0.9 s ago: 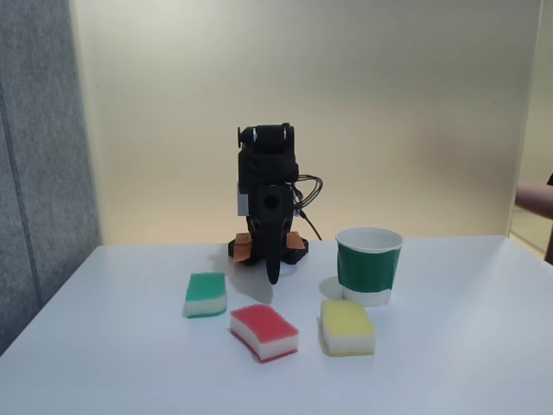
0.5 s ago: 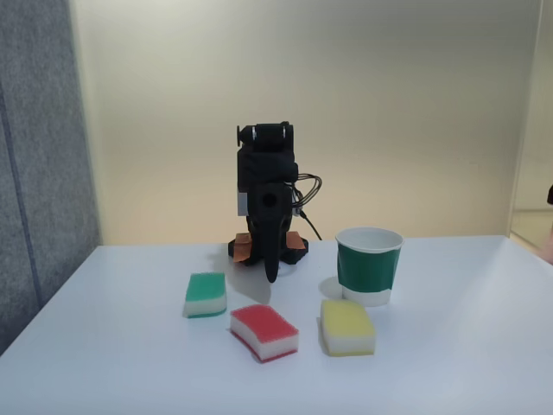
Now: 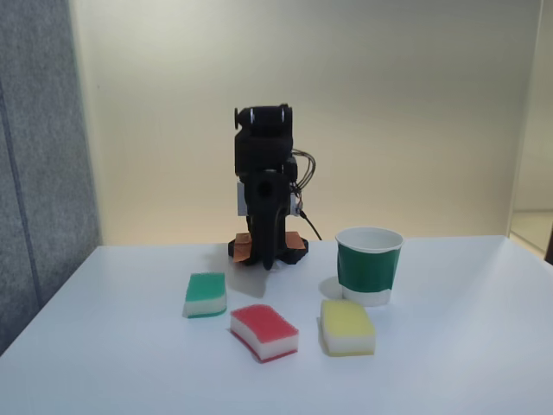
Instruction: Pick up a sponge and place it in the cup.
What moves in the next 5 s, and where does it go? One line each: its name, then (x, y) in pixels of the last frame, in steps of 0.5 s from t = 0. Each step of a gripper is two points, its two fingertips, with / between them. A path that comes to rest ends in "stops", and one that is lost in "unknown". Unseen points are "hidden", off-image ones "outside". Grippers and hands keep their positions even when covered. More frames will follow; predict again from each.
red and white sponge: (264, 332) (264, 332) (264, 332) (264, 332) (264, 332) (264, 332) (264, 332) (264, 332) (264, 332) (271, 317) (287, 260)
black robot gripper: (268, 266)/(268, 270) (264, 256)/(264, 259) (270, 276)/(270, 280) (277, 290)/(279, 292) (274, 293)/(280, 295) (251, 298)/(278, 294) (239, 310)/(281, 300) (239, 327)/(286, 313) (239, 343)/(291, 325) (257, 325)/(288, 314) (279, 259)/(297, 256)

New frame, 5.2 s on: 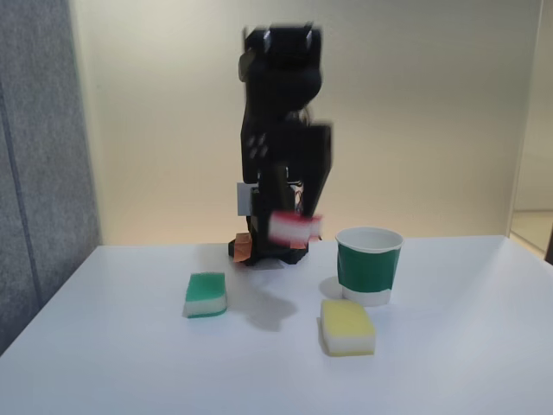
red and white sponge: (295, 227) (365, 194) (360, 229) (370, 254) stops
black robot gripper: (285, 227)/(304, 224) (356, 195)/(372, 199) (345, 213)/(383, 209) (362, 203)/(387, 195) (309, 129)/(317, 131) (274, 157)/(277, 160) (257, 196)/(257, 199) (267, 248)/(267, 252) (273, 280)/(273, 284) stops

